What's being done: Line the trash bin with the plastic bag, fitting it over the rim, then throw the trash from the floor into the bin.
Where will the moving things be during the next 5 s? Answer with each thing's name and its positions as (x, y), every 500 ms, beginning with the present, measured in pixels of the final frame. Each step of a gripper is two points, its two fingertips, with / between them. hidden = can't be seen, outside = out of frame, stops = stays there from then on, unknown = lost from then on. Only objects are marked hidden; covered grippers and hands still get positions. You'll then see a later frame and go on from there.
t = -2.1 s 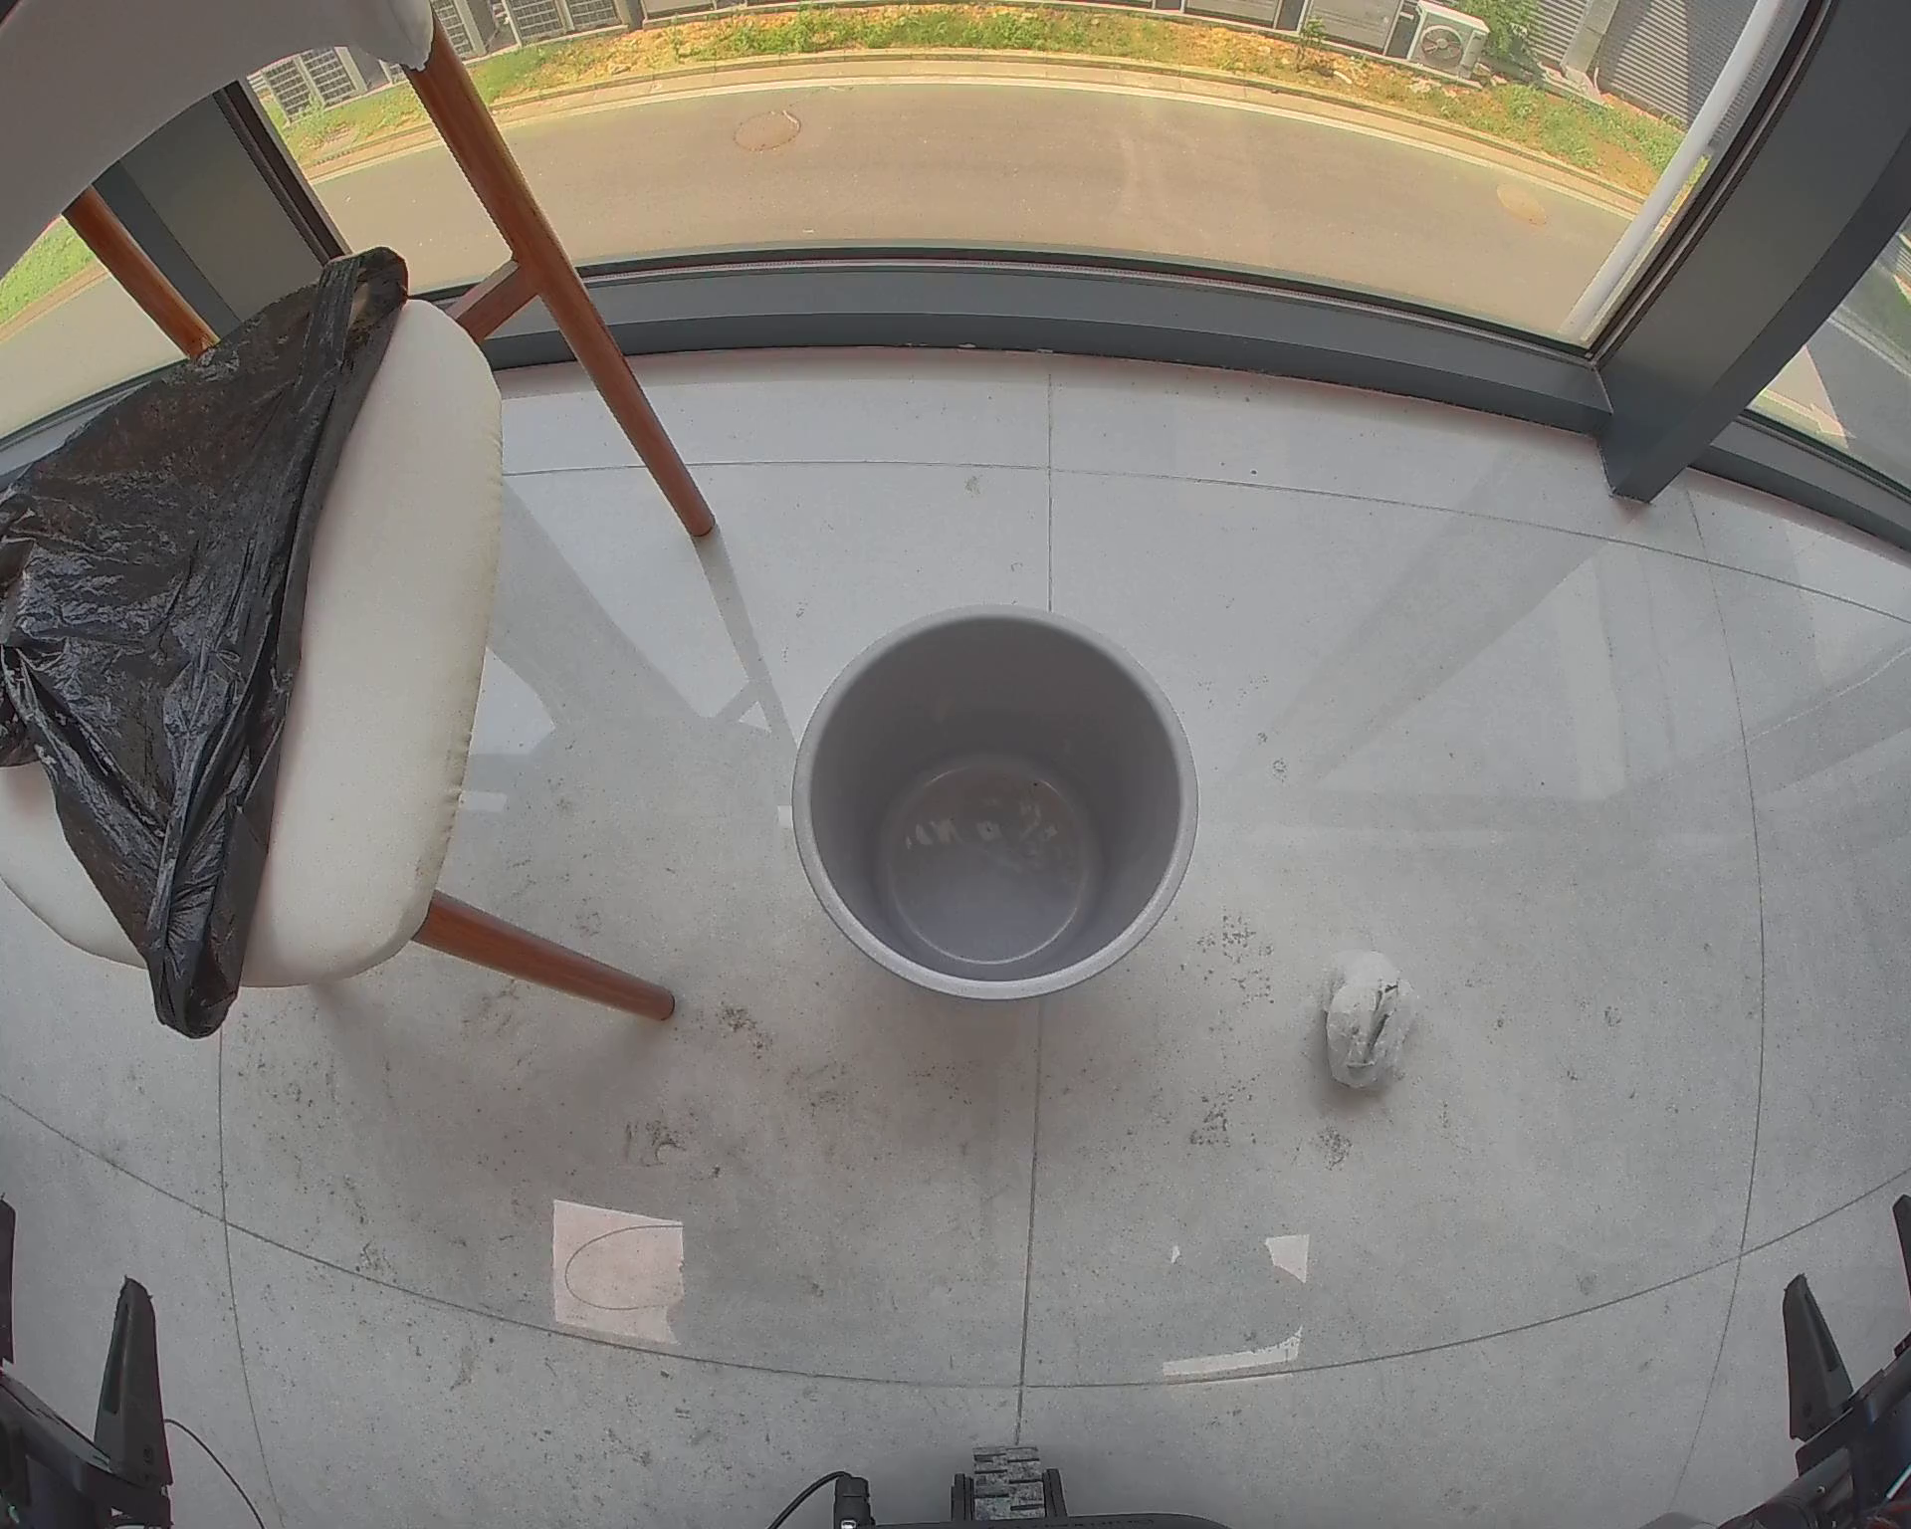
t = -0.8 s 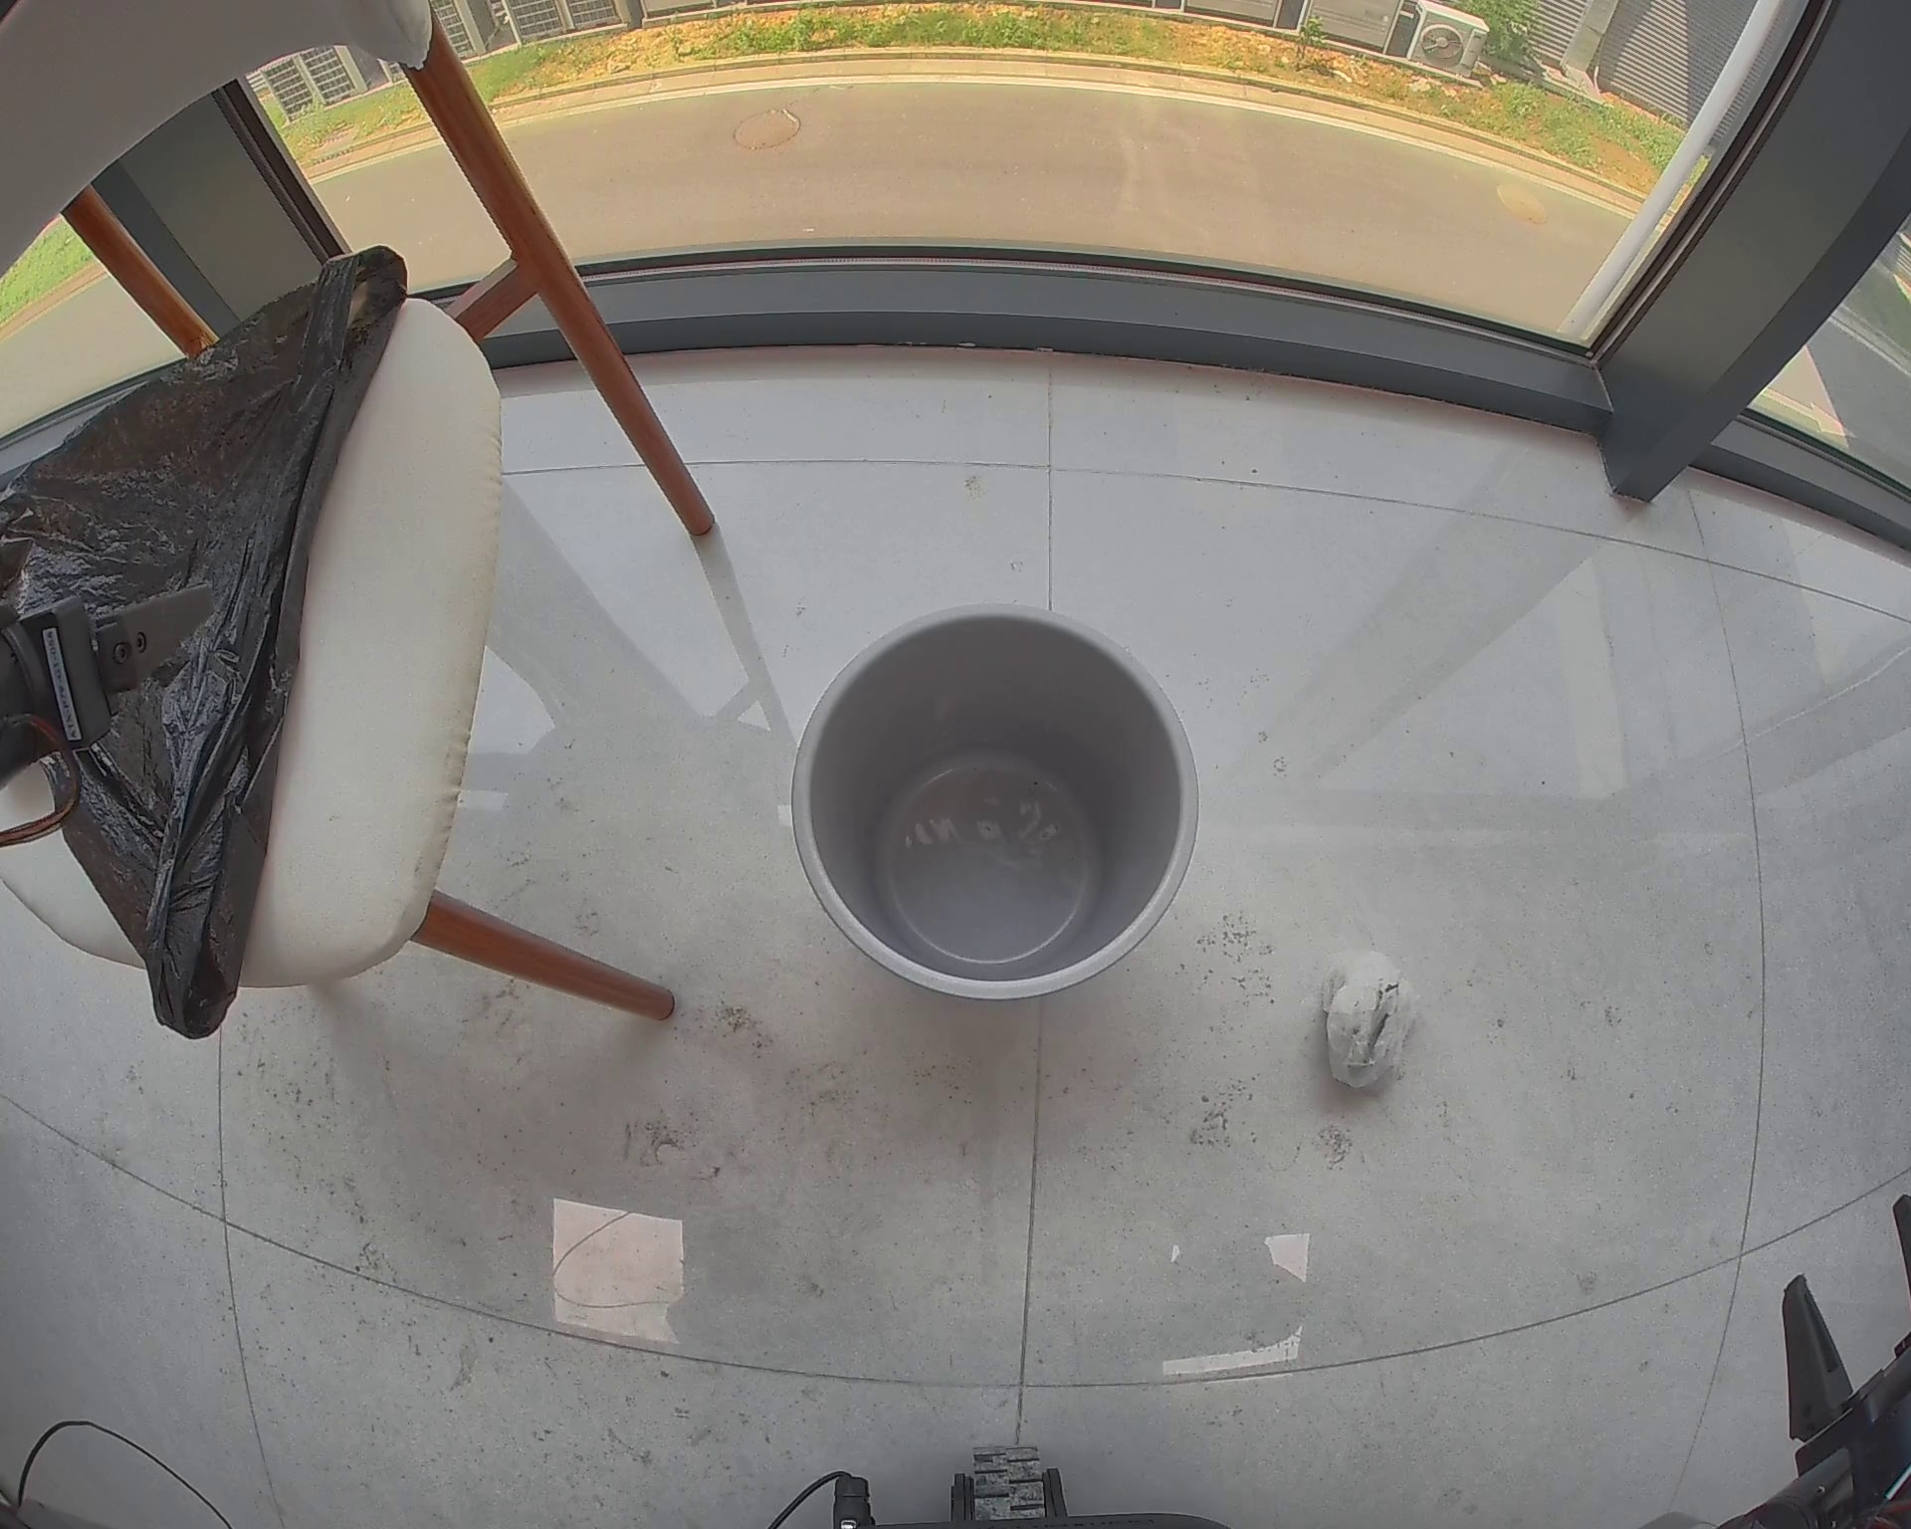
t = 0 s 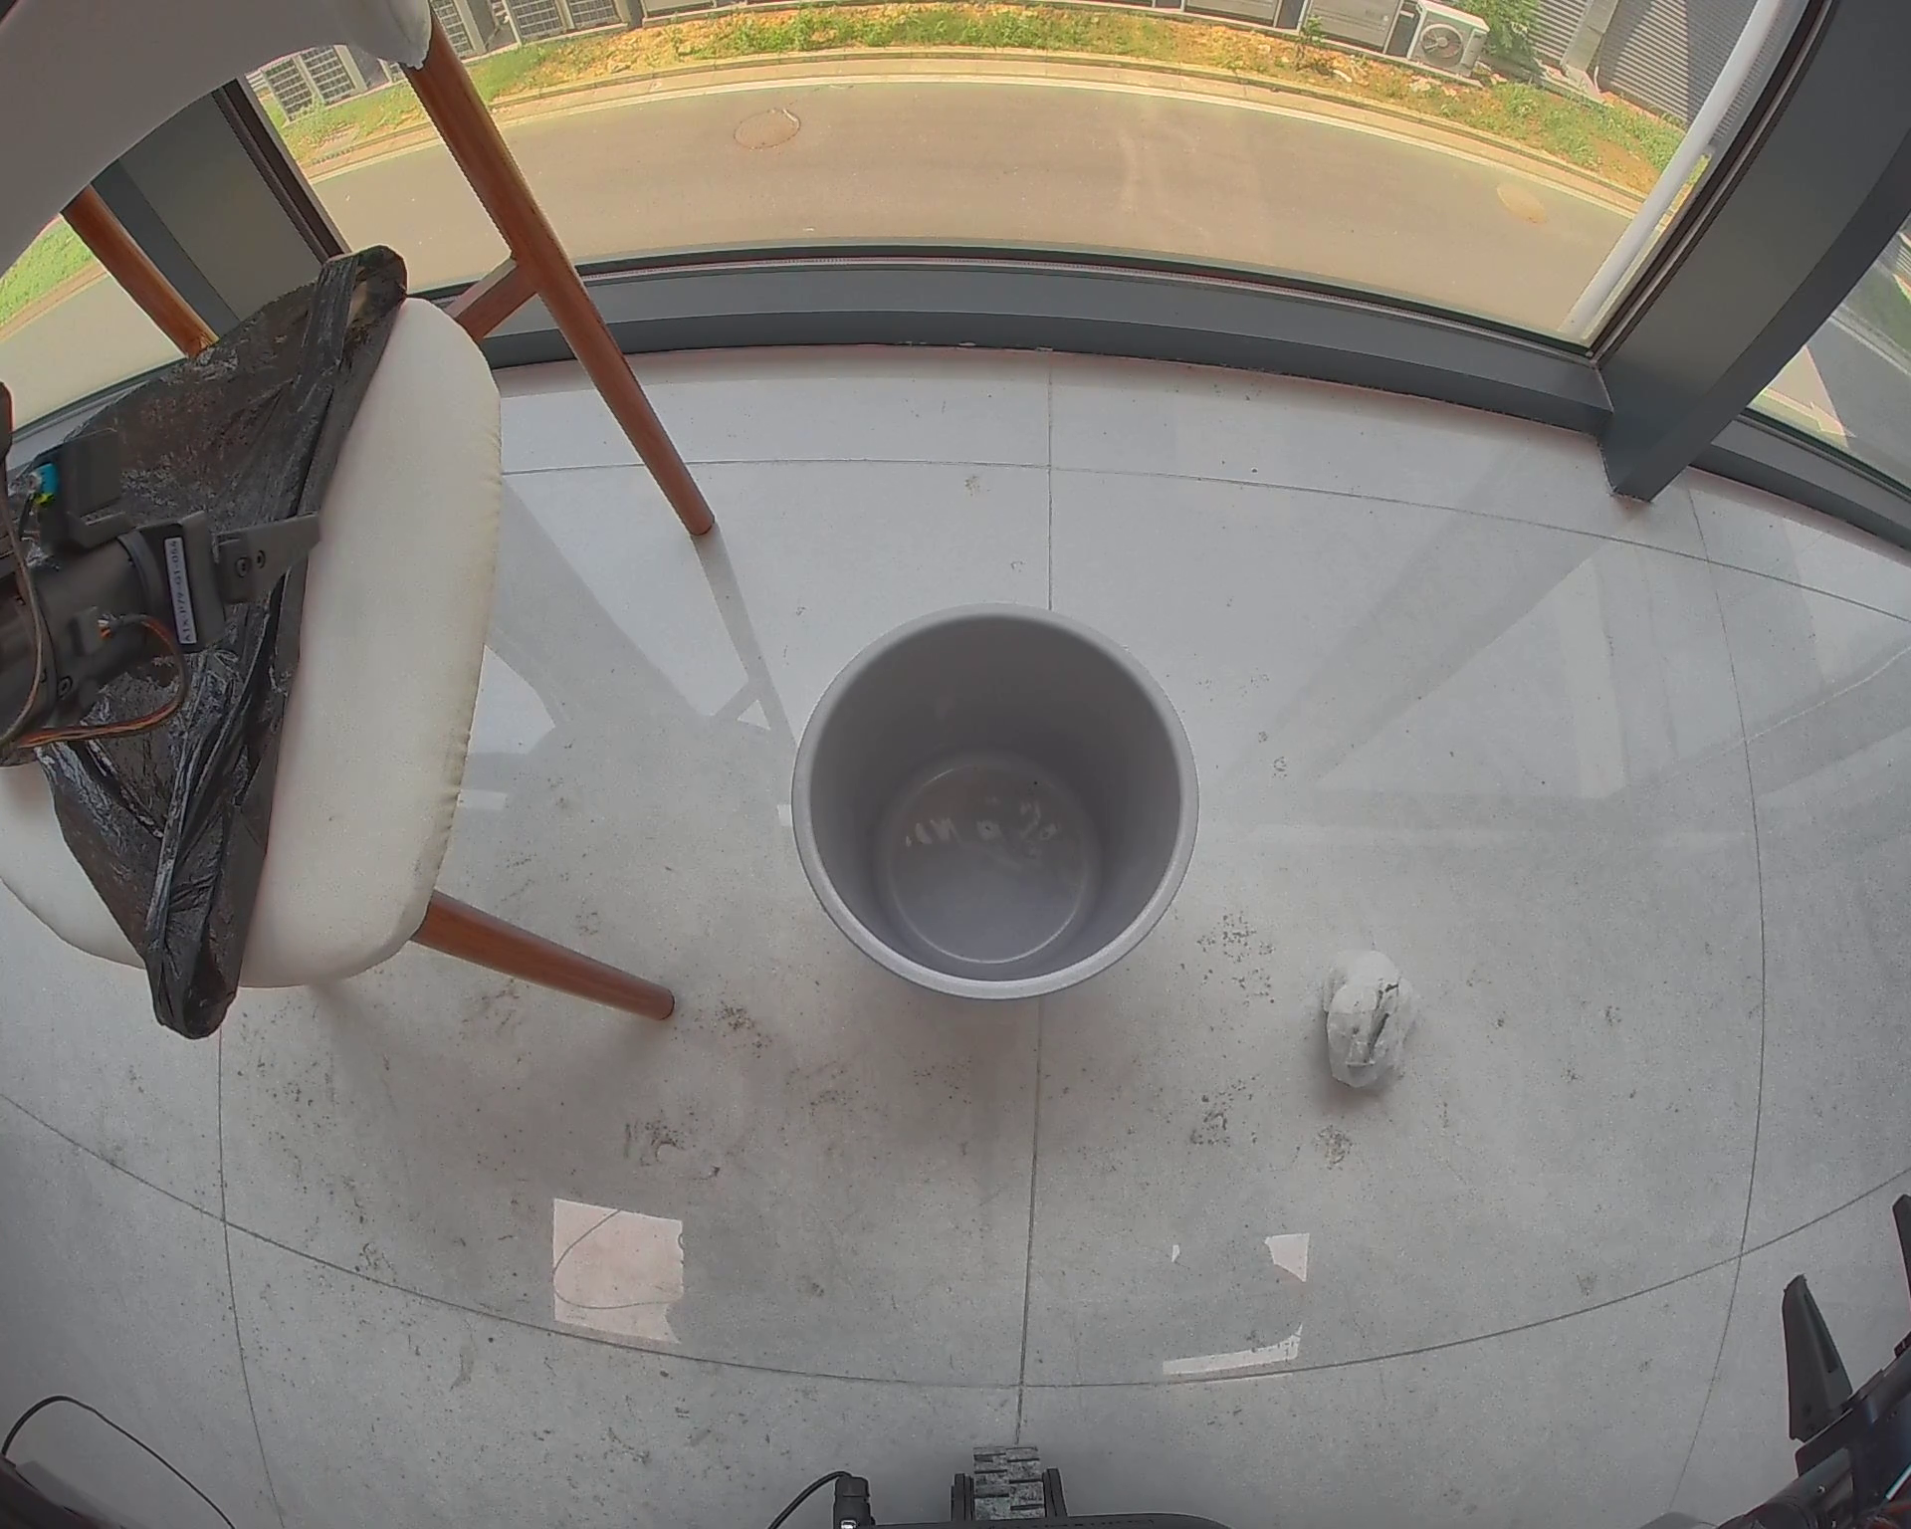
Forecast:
black plastic bag: (173, 612) (173, 612) (185, 618) (242, 620) (298, 621) (657, 582) (961, 642) (1054, 725) (1001, 757) (940, 764) (935, 772)
robot's left gripper: (183, 552)/(311, 529) (221, 556)/(356, 537) (292, 580)/(302, 578) (303, 566)/(311, 561) (387, 490)/(388, 482) (822, 489)/(827, 481) (1122, 636)/(1133, 637) (1200, 670)/(1212, 671) (1105, 766)/(1117, 770) (985, 819)/(994, 830) (998, 834)/(1007, 846)
robot's right gripper: (1797, 1280)/(1897, 1208) (1797, 1280)/(1897, 1209) (1797, 1279)/(1897, 1209) (1797, 1279)/(1897, 1209) (1797, 1279)/(1897, 1209) (1797, 1279)/(1897, 1209) (1792, 1285)/(1898, 1205) outside (1742, 527)/(1768, 589) (1129, 508)/(1310, 565) (1091, 496)/(1272, 550)

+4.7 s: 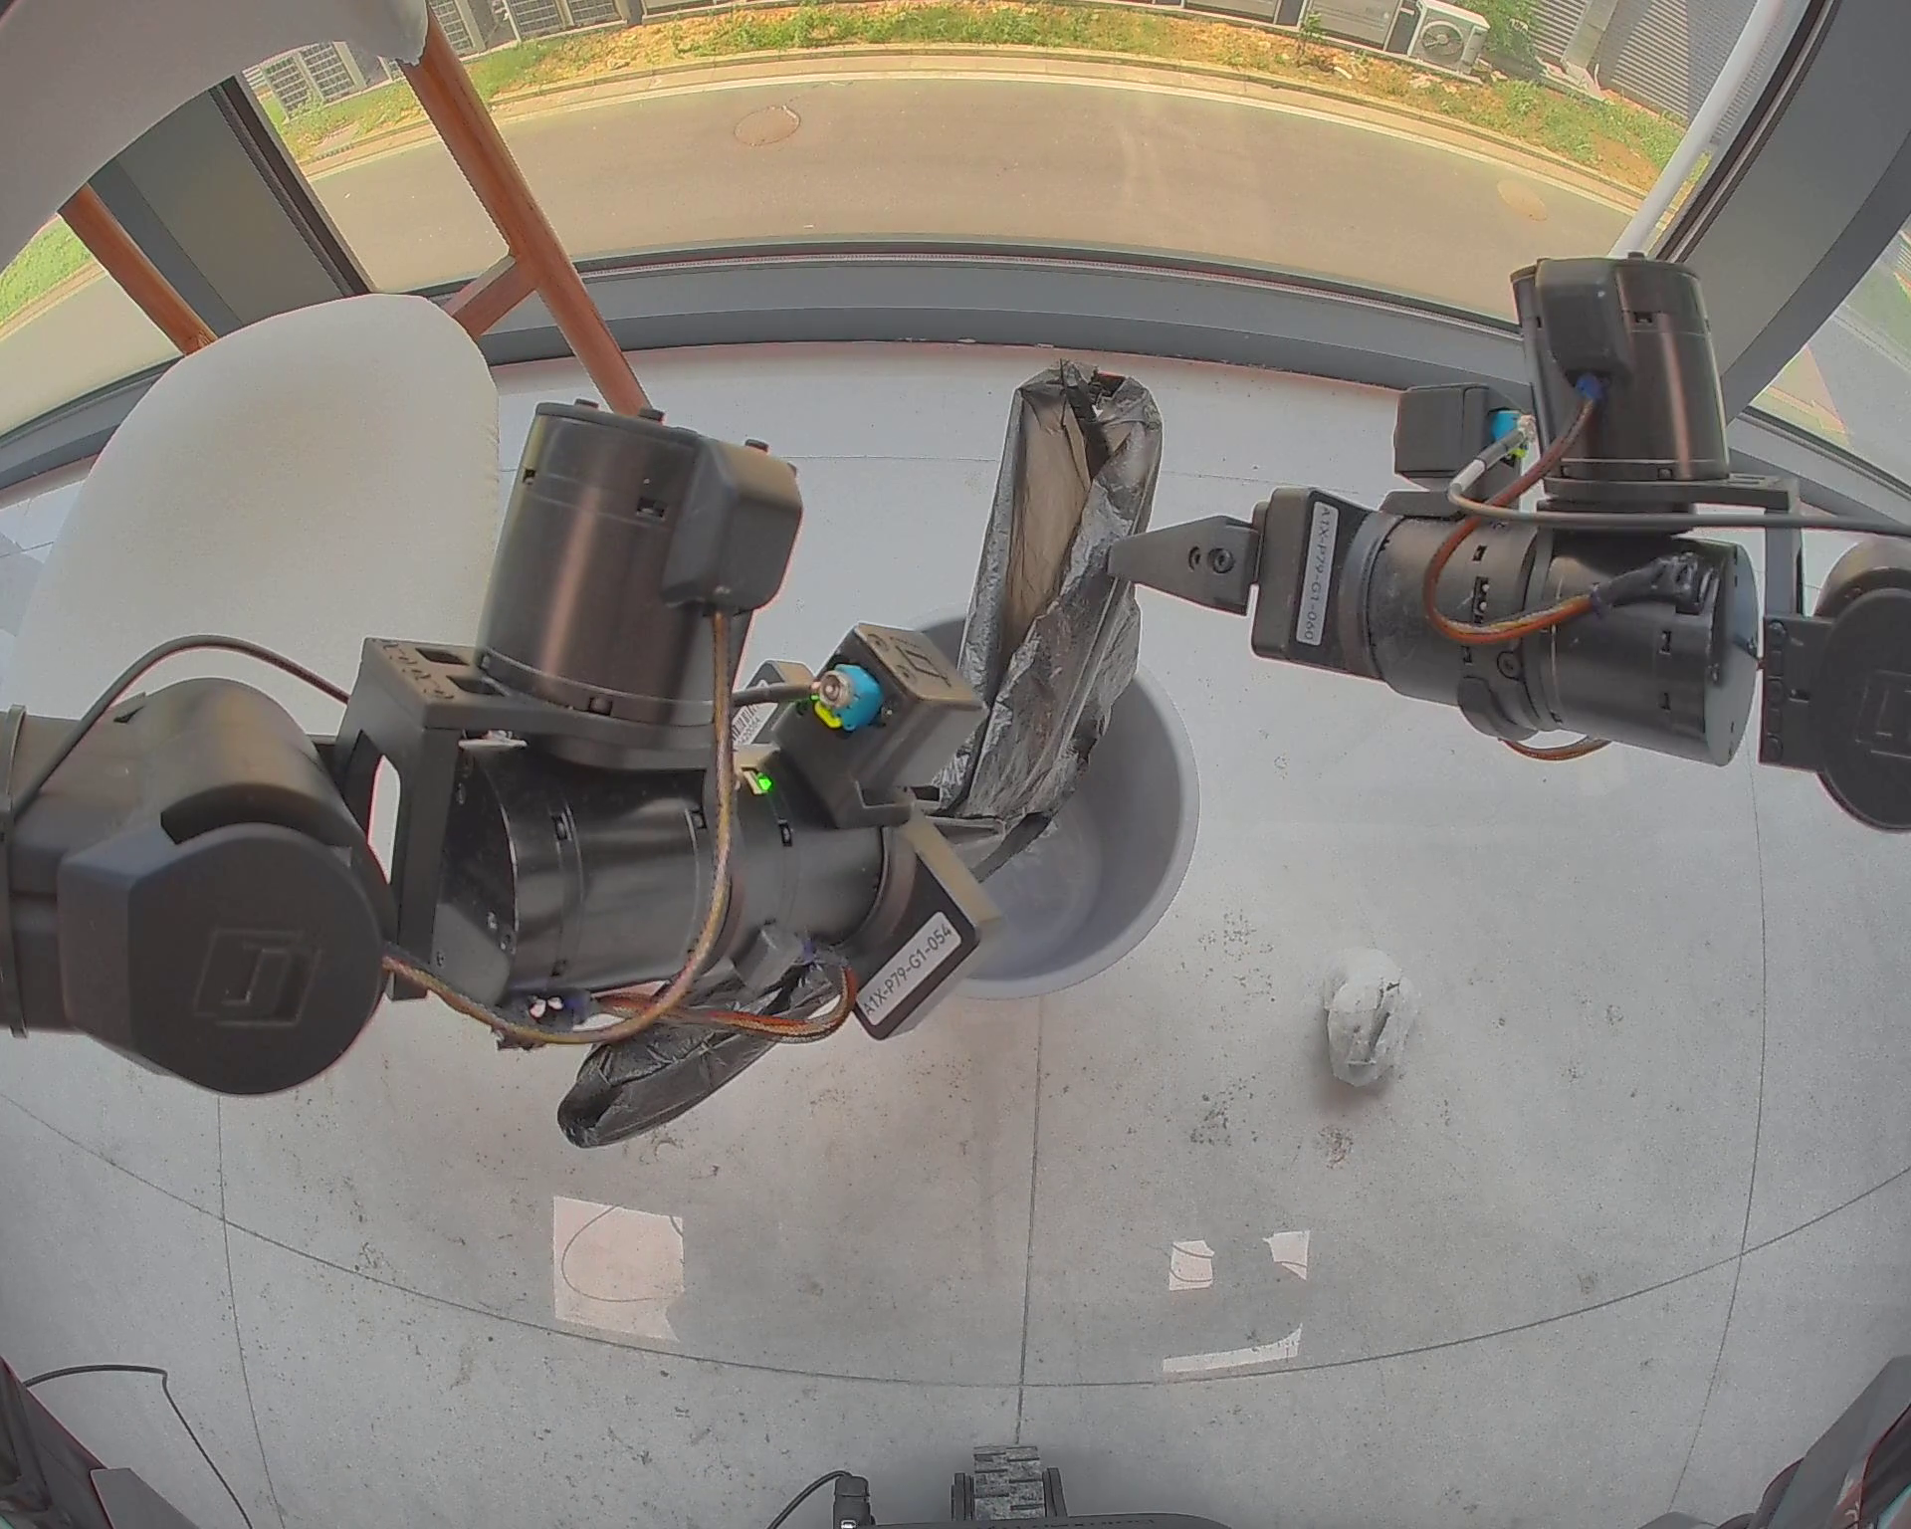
black plastic bag: (926, 764) (941, 776) (935, 770) (938, 778) (941, 778) (949, 761) (961, 757) (981, 807) (1024, 872) stops
robot's left gripper: (981, 826)/(990, 837) (993, 846)/(1002, 857) (991, 833)/(1000, 845) (989, 845)/(997, 857) (1002, 827)/(1011, 838) (957, 762)/(966, 773) (974, 789)/(983, 800) (1018, 855)/(1027, 864) (955, 820)/(1114, 957) (972, 818)/(1135, 938) (948, 821)/(1116, 944)
robot's right gripper: (1120, 559)/(1300, 604) (1075, 490)/(1259, 540) (1102, 585)/(1281, 615) (1046, 555)/(1230, 581) (1022, 604)/(1206, 621) (1101, 674)/(1278, 678) (1156, 669)/(1195, 670) (1143, 697)/(1150, 697) (1169, 759)/(1176, 758) (1168, 756)/(1175, 755) (1191, 762)/(1198, 762)

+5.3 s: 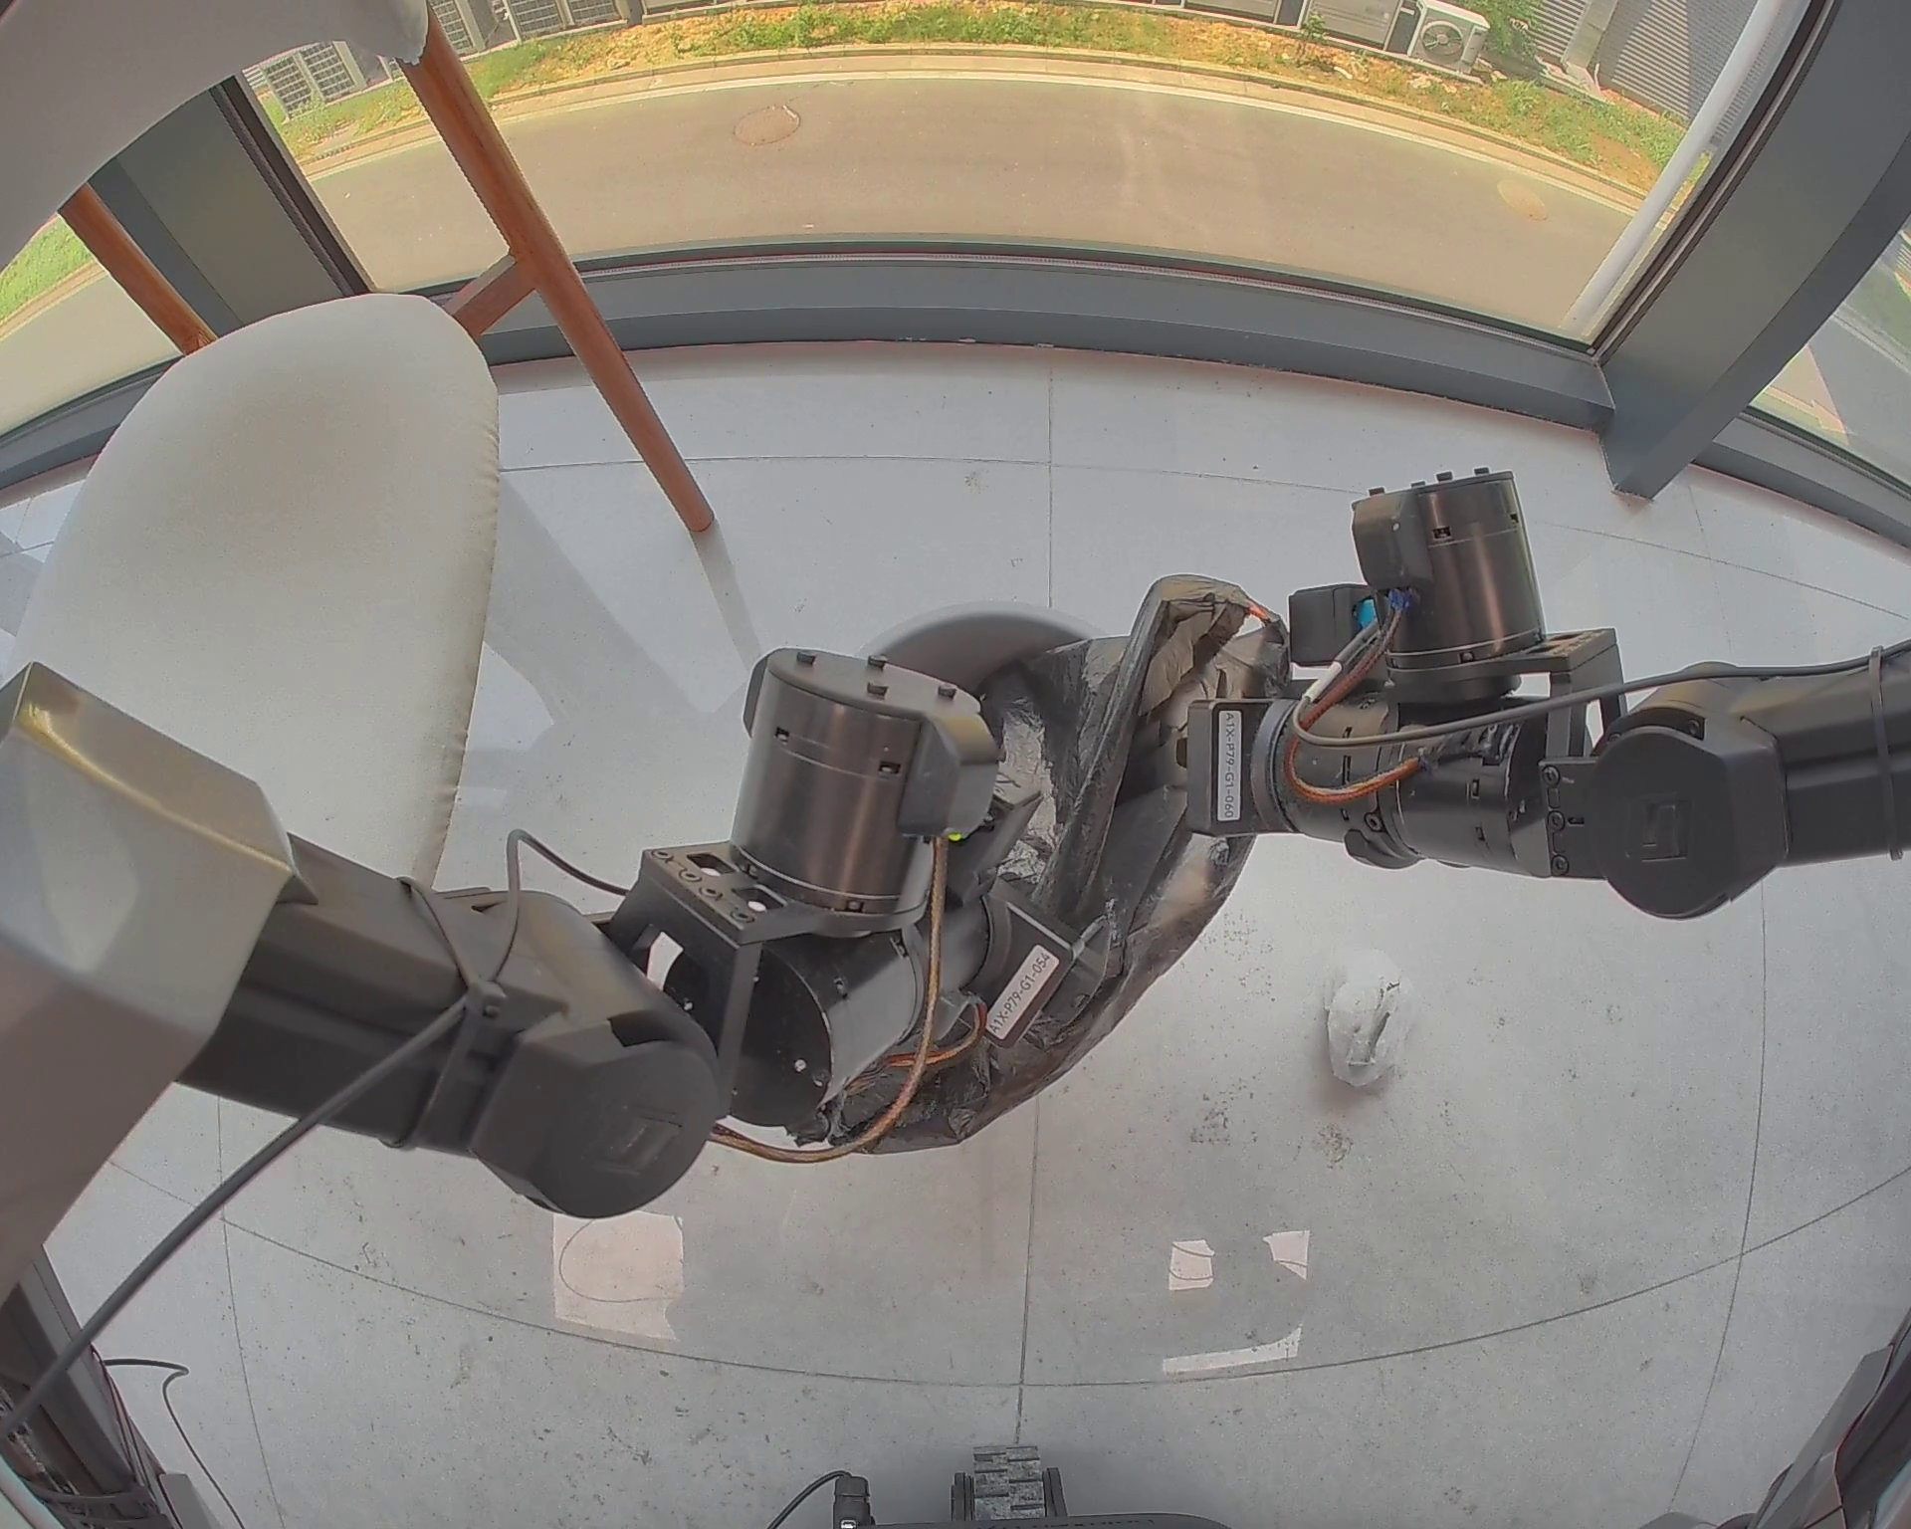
black plastic bag: (1036, 872) (1060, 860) (1067, 802) (1057, 729) (1042, 747) (1027, 776) (1017, 778) (977, 753) (961, 747) (961, 753) (955, 729)
robot's left gripper: (923, 811)/(1091, 929) (947, 869)/(1055, 947) (977, 818)/(984, 823) (981, 680)/(990, 683) (953, 681)/(962, 683) (948, 712)/(957, 714) (937, 722)/(945, 723) (829, 613)/(900, 619) (730, 600)/(891, 625) (715, 633)/(881, 664) (721, 643)/(888, 677)
robot's right gripper: (1185, 753)/(1191, 752) (1189, 732)/(1195, 732) (1239, 701)/(1246, 701) (1251, 671)/(1257, 671) (1233, 682)/(1239, 682) (1187, 747)/(1311, 731) (1218, 796)/(1341, 776) (1151, 824)/(1293, 816) (1023, 808)/(1180, 815) (958, 808)/(1093, 822) (1010, 775)/(1017, 776)

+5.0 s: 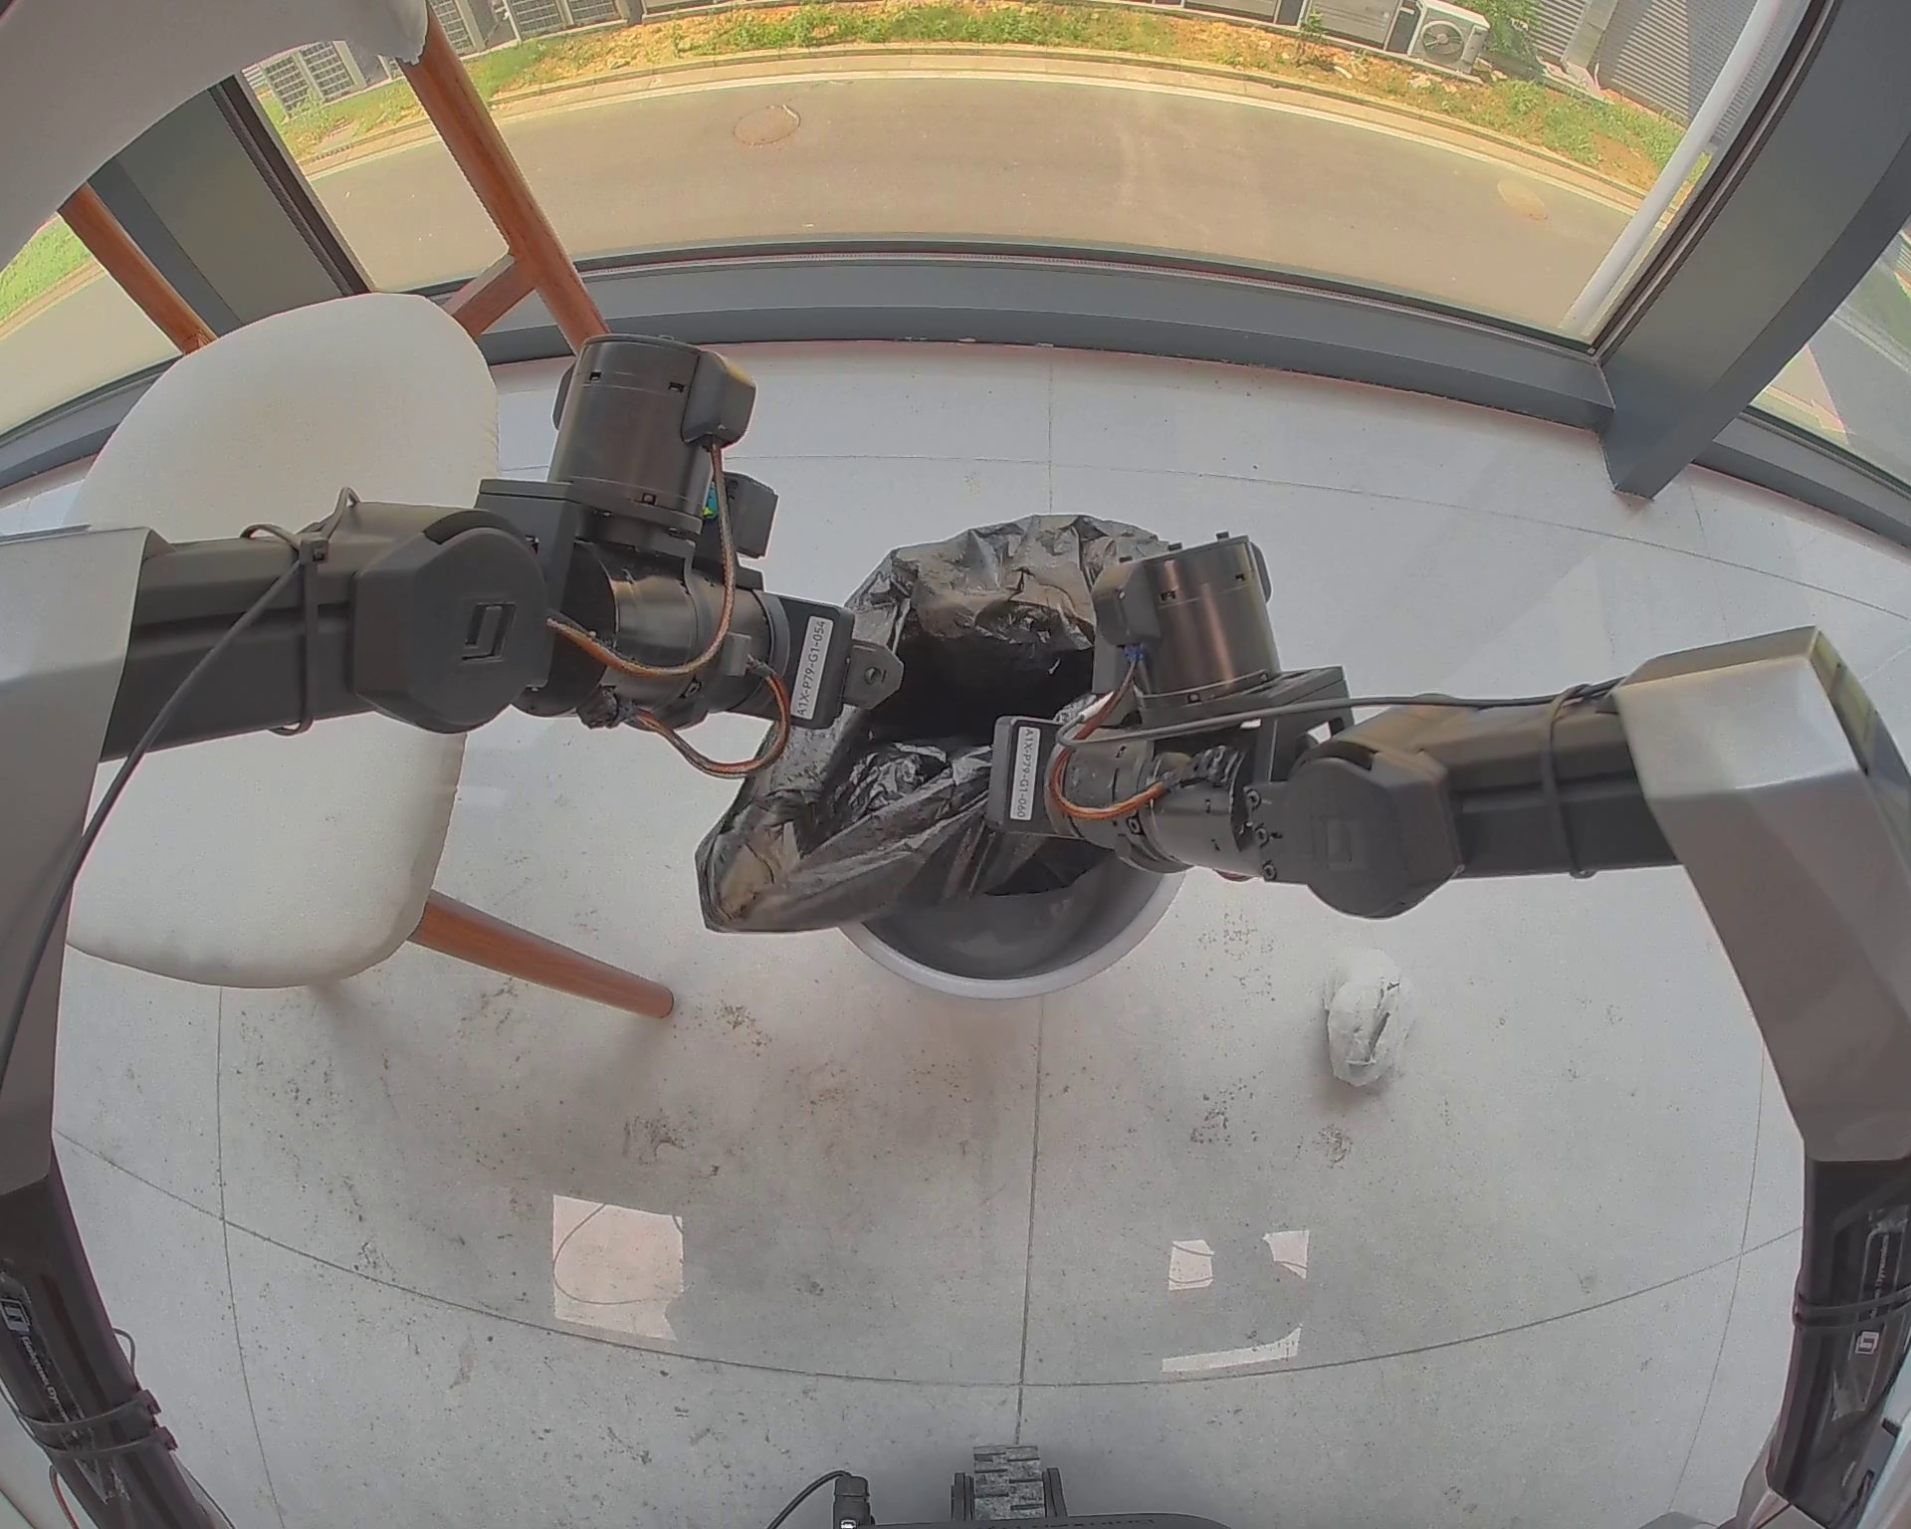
black plastic bag: (955, 729) (973, 753) (991, 776) (1009, 800) (1007, 800) (1006, 800) (1003, 801) (996, 803) stops
robot's left gripper: (721, 643)/(888, 677) (727, 709)/(888, 753) (748, 772)/(911, 827) (725, 805)/(902, 853) (846, 887)/(1032, 808) (958, 959)/(1086, 816) (1005, 946)/(1030, 918) (1019, 979)/(1025, 973) (909, 1046)/(1062, 907) (835, 829)/(1023, 702) (676, 774)/(862, 658)
robot's right gripper: (1010, 775)/(1017, 776) (1144, 901)/(1152, 900) (1156, 988)/(1284, 971) (1204, 985)/(1365, 996) (1264, 912)/(1418, 943) (1418, 834)/(1549, 890) (1435, 821)/(1562, 880) (1403, 823)/(1532, 879) (1426, 803)/(1546, 827) (1401, 872)/(1505, 868) (1346, 968)/(1444, 954)

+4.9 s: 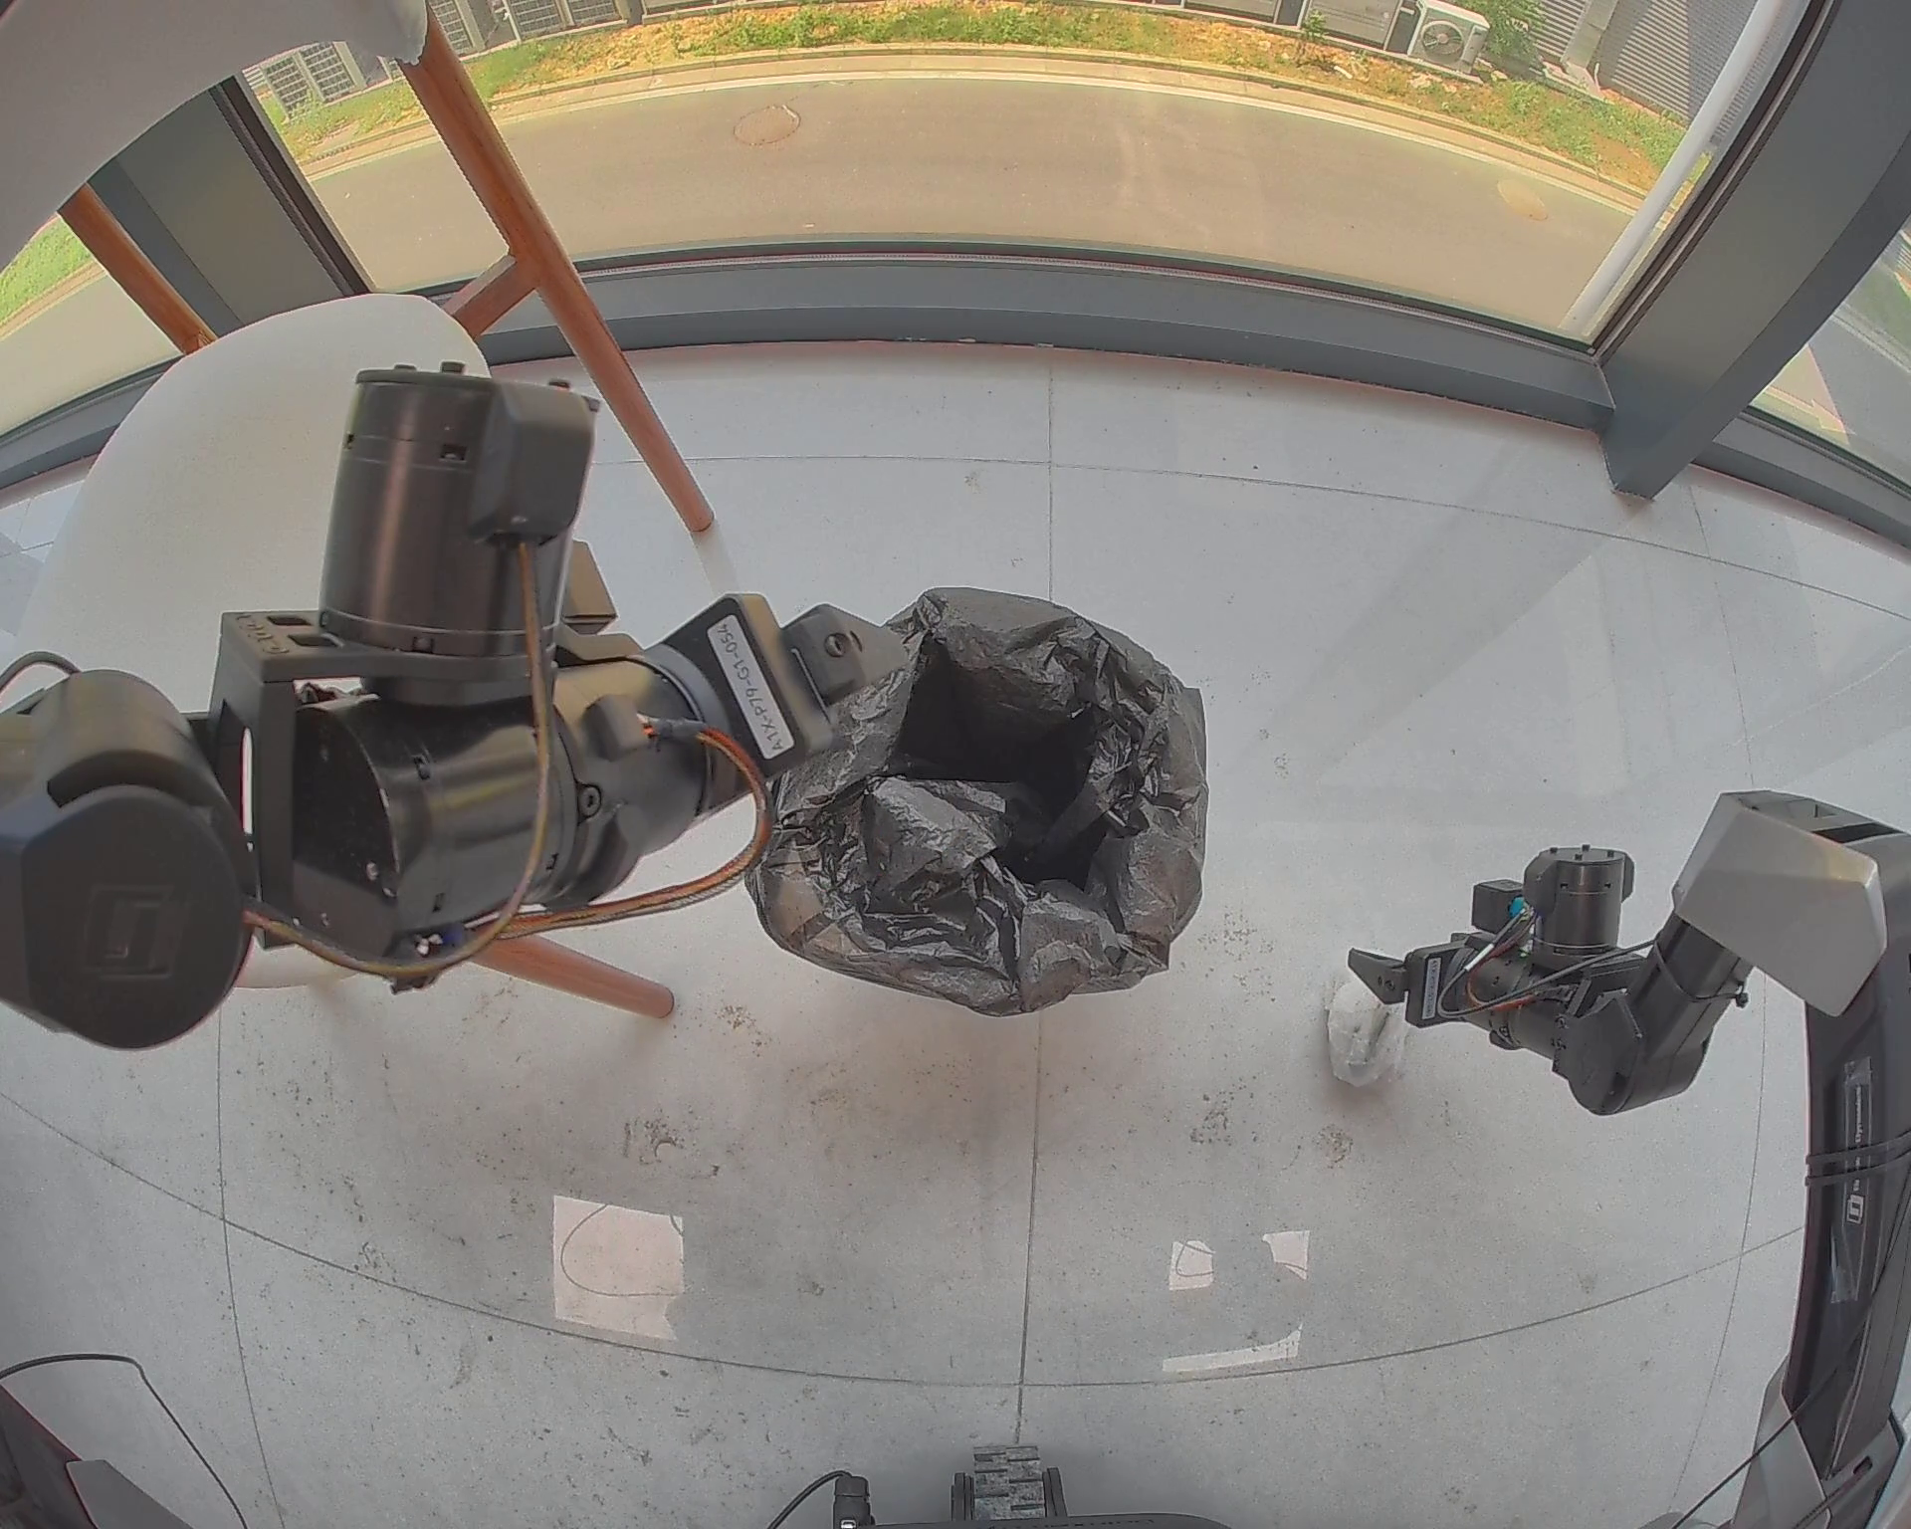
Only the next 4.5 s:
crumpled white trash wad: (1365, 1021) (1365, 1021) (1399, 962) (1294, 836) (1136, 787) (1003, 818) stops
robot's left gripper: (700, 778)/(888, 664) (645, 777)/(828, 660) (609, 734)/(787, 610) (287, 681)/(421, 560) (9, 1021)/(94, 949) (33, 1133)/(138, 1139) (102, 1253)/(227, 1306) (127, 1276)/(263, 1351) (147, 1288)/(301, 1396) (97, 1279)/(239, 1360)
robot's right gripper: (1354, 958)/(1452, 944) (1329, 1002)/(1415, 989) (1395, 975)/(1402, 974) (1293, 759)/(1302, 757) (1116, 584)/(1160, 574) (1242, 430)/(1369, 437) (1707, 847)/(1789, 816) (1796, 1219)/(1891, 1149) (1804, 1270)/(1903, 1203) (1805, 1271)/(1904, 1206)

